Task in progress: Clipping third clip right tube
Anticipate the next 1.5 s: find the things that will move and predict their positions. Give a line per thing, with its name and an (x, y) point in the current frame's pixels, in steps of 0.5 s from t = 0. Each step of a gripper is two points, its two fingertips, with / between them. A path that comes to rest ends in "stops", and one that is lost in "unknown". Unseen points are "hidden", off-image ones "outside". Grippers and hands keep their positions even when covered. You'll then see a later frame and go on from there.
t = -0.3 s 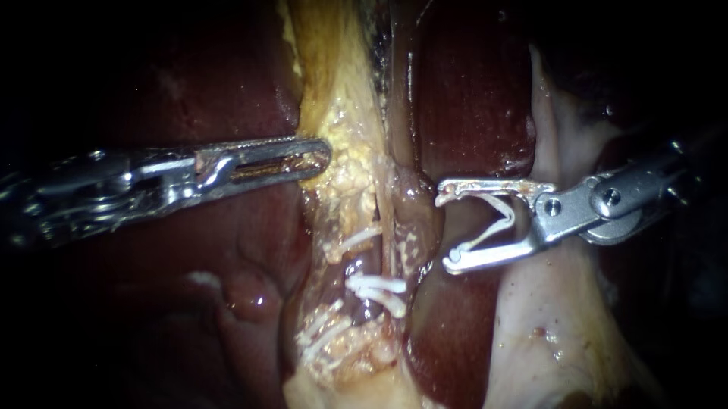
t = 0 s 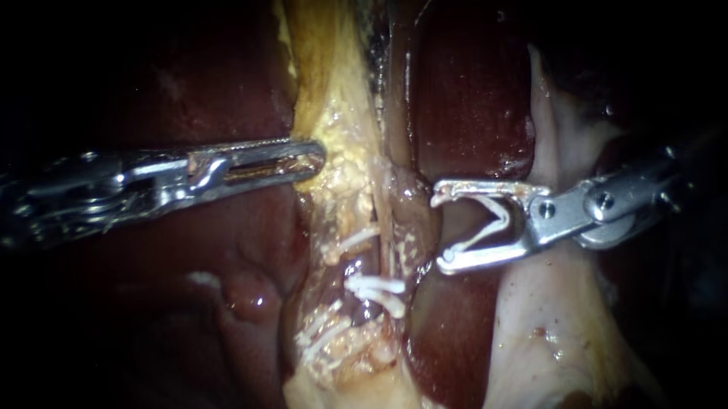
white surgical clip: (472, 225) (426, 239) (383, 252) (358, 267)
yellowish gallbladder: (337, 100) (312, 102) (298, 104) (293, 105)
left gripper: (325, 153)/(323, 164) (270, 152)/(267, 162) (240, 154)/(237, 164) (233, 154)/(230, 165)
right gripper: (433, 187)/(439, 267) (390, 209)/(393, 276) (350, 227)/(352, 287) (321, 244)/(330, 300)

